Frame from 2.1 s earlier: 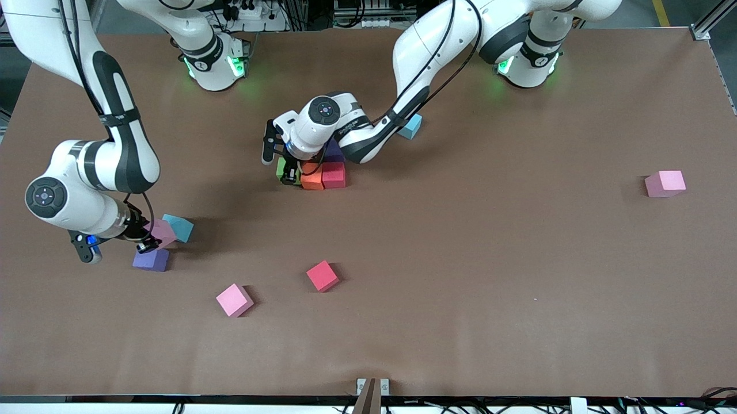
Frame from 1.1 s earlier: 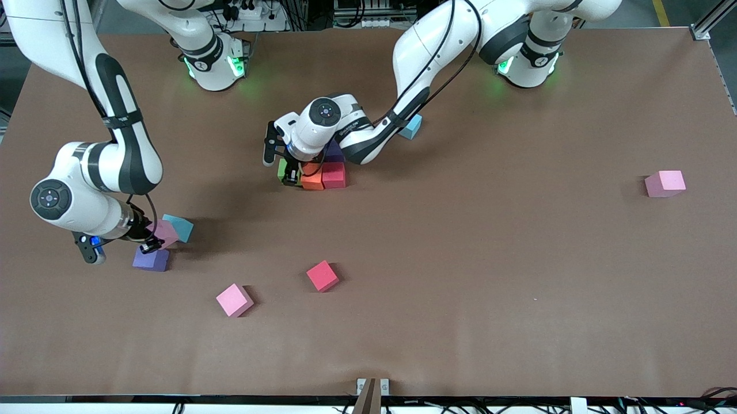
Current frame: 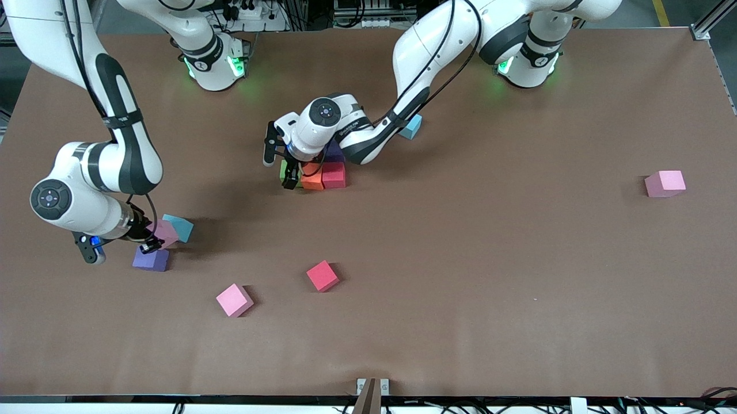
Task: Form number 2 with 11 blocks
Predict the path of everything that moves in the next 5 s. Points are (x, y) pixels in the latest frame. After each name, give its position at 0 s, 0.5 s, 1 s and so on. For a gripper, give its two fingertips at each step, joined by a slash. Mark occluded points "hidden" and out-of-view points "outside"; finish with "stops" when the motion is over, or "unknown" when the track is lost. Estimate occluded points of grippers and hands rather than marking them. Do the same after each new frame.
pink cube: (162, 233) (162, 233) (173, 235) (203, 234) (247, 226) (276, 215) (286, 206) (288, 200) stops
robot's left gripper: (286, 158)/(284, 184) (281, 155)/(281, 182) (270, 127)/(270, 157) (330, 114)/(338, 152) (451, 149)/(480, 183) (486, 180)/(527, 195) (523, 189)/(571, 198) (555, 183)/(606, 189) (572, 177)/(620, 180) stops
robot's right gripper: (152, 227)/(160, 242) (152, 227)/(160, 243) (161, 228)/(171, 242) (185, 231)/(201, 240) (241, 221)/(260, 224) (269, 216)/(287, 213) (276, 205)/(293, 203) (279, 200)/(296, 199) stops

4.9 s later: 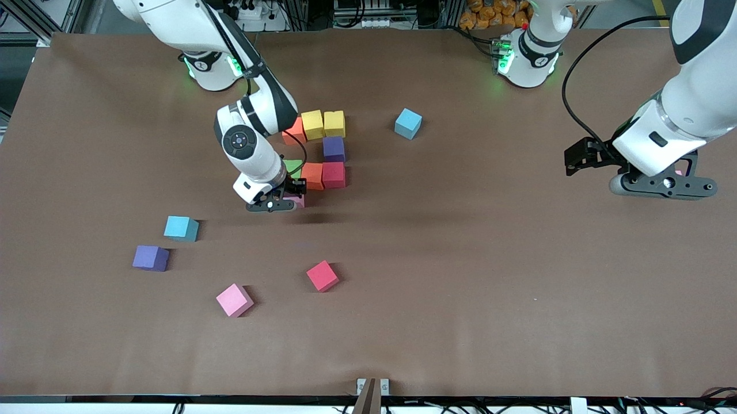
robot's right gripper: (283, 196)/(299, 195) (282, 196)/(299, 195) (282, 196)/(299, 194) (282, 195)/(299, 194) (281, 195)/(298, 194) (281, 194)/(298, 193) (273, 189)/(300, 190) (272, 189)/(301, 190) (274, 193)/(303, 195) (258, 210)/(290, 210) (241, 245)/(273, 240)

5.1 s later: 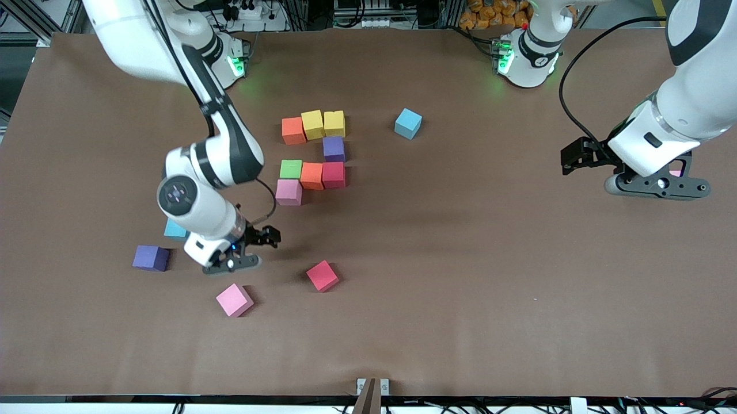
pink cube: (235, 300) (235, 300) (235, 300) (237, 302) (238, 304) (238, 304) (238, 305) (239, 305) (240, 306) (253, 292) (266, 266)
robot's right gripper: (242, 251)/(274, 245) (208, 282)/(238, 268) (201, 297)/(230, 277) (216, 306)/(243, 287) (222, 304)/(249, 286) (216, 309)/(245, 292) (219, 314)/(248, 298) (221, 313)/(250, 300) (230, 312)/(248, 304) (240, 299)/(257, 295) (260, 270)/(277, 268)

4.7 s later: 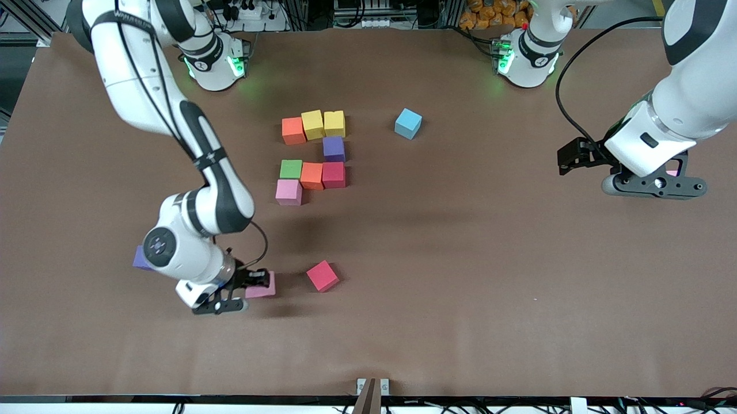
pink cube: (260, 284) (270, 255) (276, 241) (282, 231) (284, 228) (285, 223) (287, 219) stops
robot's right gripper: (251, 286)/(268, 284) (259, 257)/(275, 255) (266, 237)/(282, 237) (274, 231)/(290, 230) (274, 229)/(290, 229) (275, 222)/(291, 221) (278, 218)/(294, 218) stops

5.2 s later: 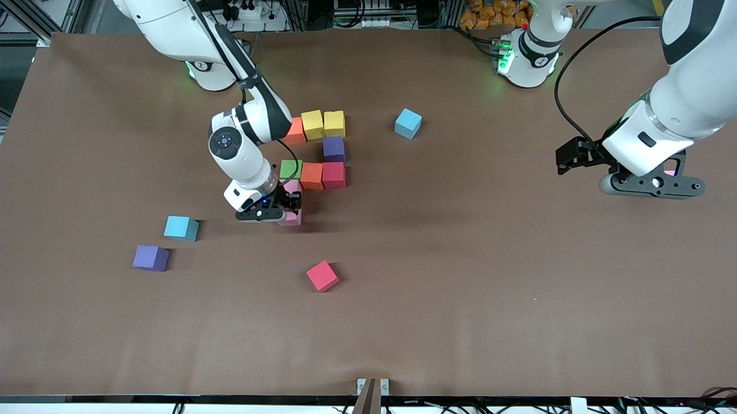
robot's right gripper: (280, 213)/(296, 212) (280, 213)/(296, 212) (273, 209)/(298, 207) (271, 209)/(299, 210) (273, 213)/(301, 215) (271, 221)/(301, 227) (285, 239)/(309, 257) (286, 267)/(304, 291) (295, 275)/(311, 300) (306, 271)/(322, 296) (311, 268)/(325, 294)

